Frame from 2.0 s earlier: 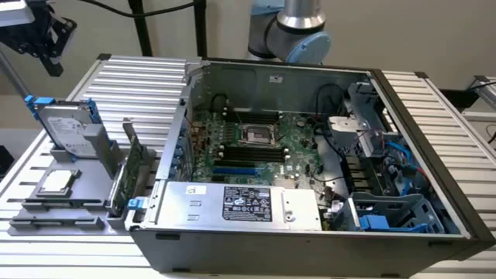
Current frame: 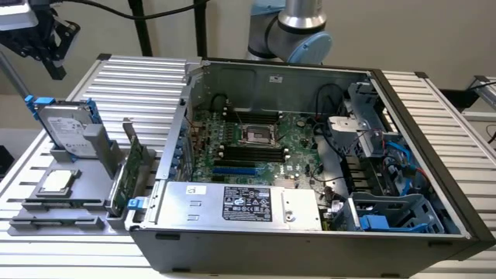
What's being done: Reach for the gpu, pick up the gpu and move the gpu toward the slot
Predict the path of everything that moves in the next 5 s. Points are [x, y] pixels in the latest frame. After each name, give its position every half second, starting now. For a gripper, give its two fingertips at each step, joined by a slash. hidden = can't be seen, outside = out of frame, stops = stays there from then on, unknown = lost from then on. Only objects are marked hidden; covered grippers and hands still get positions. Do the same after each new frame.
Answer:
black two-finger gripper: [56, 79]/[62, 78] [60, 84]/[66, 83] [64, 89]/[70, 88] [67, 94]/[74, 93] [71, 99]/[78, 99] [77, 106]/[83, 105] [82, 113]/[88, 113] [87, 121]/[93, 120] [91, 129]/[98, 128] [94, 134]/[100, 133] [94, 134]/[100, 133]

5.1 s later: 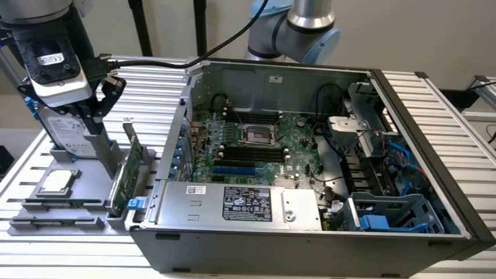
black two-finger gripper: [94, 134]/[100, 133] [94, 134]/[100, 133] [91, 134]/[102, 133] [87, 133]/[107, 133] [85, 134]/[110, 134] [86, 139]/[111, 139] [87, 144]/[112, 143] [89, 149]/[114, 148] [91, 153]/[115, 152] [93, 156]/[117, 156] [95, 159]/[119, 159]

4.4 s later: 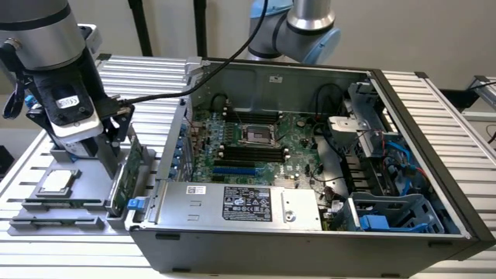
black two-finger gripper: [92, 156]/[117, 155] [94, 159]/[119, 158] [97, 162]/[121, 161] [99, 165]/[123, 164] [101, 168]/[124, 167] [104, 170]/[126, 169] [106, 171]/[129, 171] [108, 173]/[130, 172] [109, 175]/[131, 174] stops

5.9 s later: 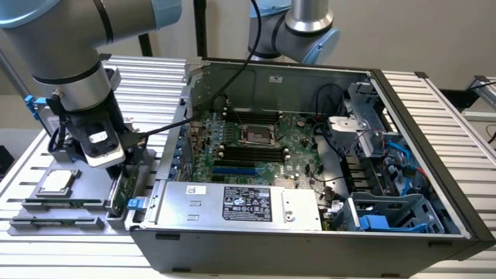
green graphics card: [126, 174] [126, 174] [126, 174] [125, 174] [125, 174] [122, 172] [120, 171] [117, 168] [115, 161] [114, 154] [114, 147]
black two-finger gripper: [114, 178]/[128, 177] [114, 178]/[127, 177] [114, 178]/[127, 177] [114, 178]/[127, 177] [114, 178]/[126, 177] [111, 174]/[124, 173] [109, 170]/[122, 169] [106, 166]/[120, 164] [103, 158]/[118, 155] [103, 149]/[119, 146] [104, 139]/[120, 137]

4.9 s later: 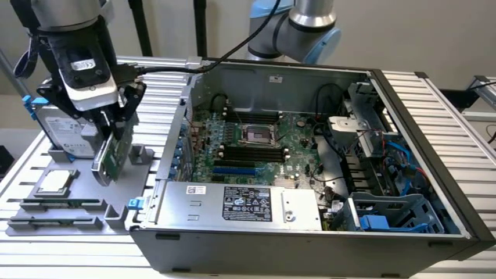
green graphics card: [114, 149] [117, 140] [122, 130] [131, 120] [141, 111] [156, 108] [172, 106] [188, 107] [205, 107] [223, 105] [241, 103]
black two-finger gripper: [104, 142]/[119, 139] [106, 130]/[122, 128] [109, 119]/[126, 117] [119, 105]/[136, 105] [131, 95]/[148, 95] [147, 91]/[163, 92] [165, 92]/[180, 92] [182, 92]/[197, 93] [200, 92]/[214, 93] [217, 91]/[232, 92] [234, 91]/[249, 92]

